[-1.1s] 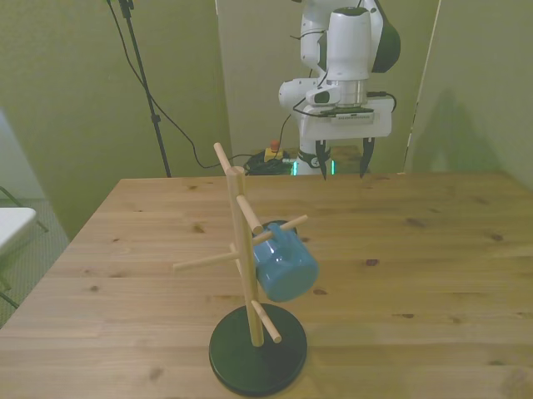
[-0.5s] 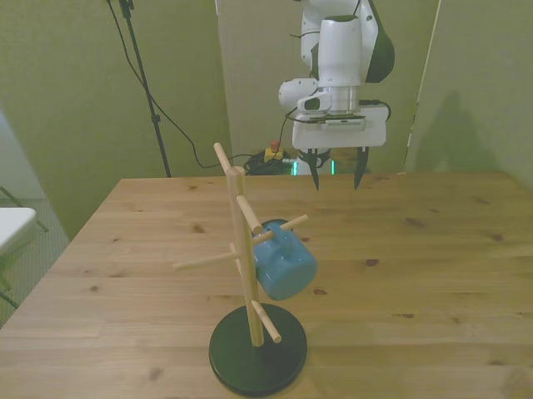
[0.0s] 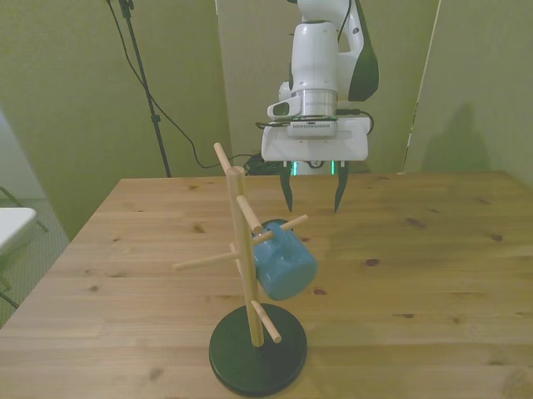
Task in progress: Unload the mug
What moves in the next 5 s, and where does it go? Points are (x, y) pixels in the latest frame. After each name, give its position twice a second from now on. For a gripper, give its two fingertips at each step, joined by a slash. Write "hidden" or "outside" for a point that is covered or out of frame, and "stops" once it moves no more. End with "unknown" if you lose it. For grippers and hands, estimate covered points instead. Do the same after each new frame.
blue mug: (283, 259) (285, 261) (286, 263) (286, 263) (286, 263) (287, 261) (289, 255) (301, 245) (323, 232) (346, 228) (354, 226)
gripper: (296, 207)/(337, 207) (277, 220)/(324, 222) (271, 233)/(324, 236) (284, 260)/(341, 262) (285, 264)/(341, 266) (302, 265)/(330, 266) (314, 264)/(319, 264) (328, 250)/(328, 250) (351, 240)/(351, 240) (376, 228)/(376, 228) (380, 218)/(380, 218)

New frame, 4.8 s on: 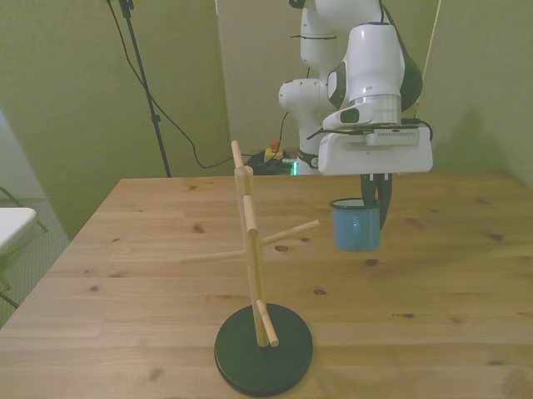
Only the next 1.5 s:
gripper: (378, 225)/(378, 225) (372, 222)/(372, 222) (365, 230)/(365, 230) (361, 227)/(366, 226)

